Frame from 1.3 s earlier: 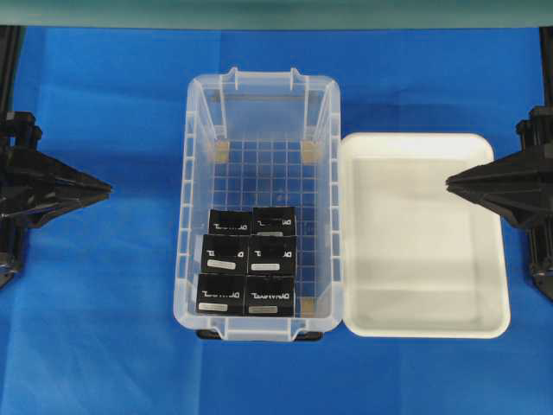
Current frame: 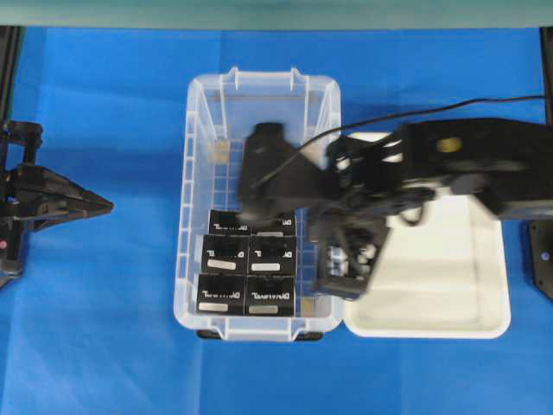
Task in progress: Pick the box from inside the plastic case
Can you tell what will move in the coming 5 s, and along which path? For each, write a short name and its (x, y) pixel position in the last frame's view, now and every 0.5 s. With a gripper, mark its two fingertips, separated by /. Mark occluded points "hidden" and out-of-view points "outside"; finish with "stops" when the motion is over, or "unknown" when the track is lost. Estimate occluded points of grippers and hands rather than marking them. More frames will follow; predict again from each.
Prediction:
black box with white label: (272, 256) (272, 256) (272, 256) (272, 255) (272, 251) (271, 245) (274, 192) (365, 167) (427, 167) (402, 178) (390, 175)
robot's right gripper: (310, 244)/(310, 242) (282, 276)/(282, 226) (267, 280)/(264, 215) (269, 282)/(266, 220) (267, 272)/(265, 212) (263, 263)/(261, 220) (259, 227)/(259, 183) (350, 187)/(349, 135) (431, 194)/(428, 151) (392, 198)/(389, 161) (371, 189)/(367, 154)

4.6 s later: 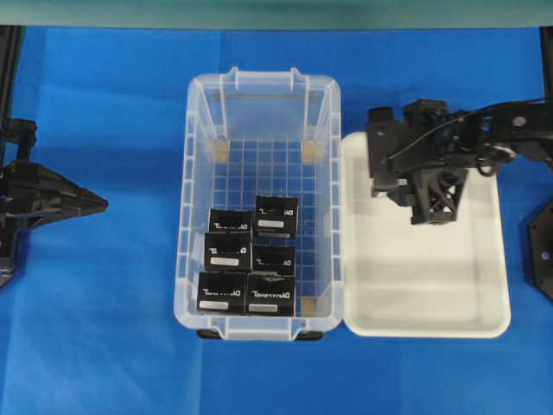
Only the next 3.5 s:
black box with white label: (397, 177) (389, 174) (382, 173) stops
robot's right gripper: (388, 198)/(385, 162) (371, 189)/(368, 154) (370, 192)/(368, 157) (363, 196)/(364, 143) (383, 161)/(393, 98) (463, 160)/(475, 84) (498, 231)/(488, 148) (502, 233)/(490, 149)

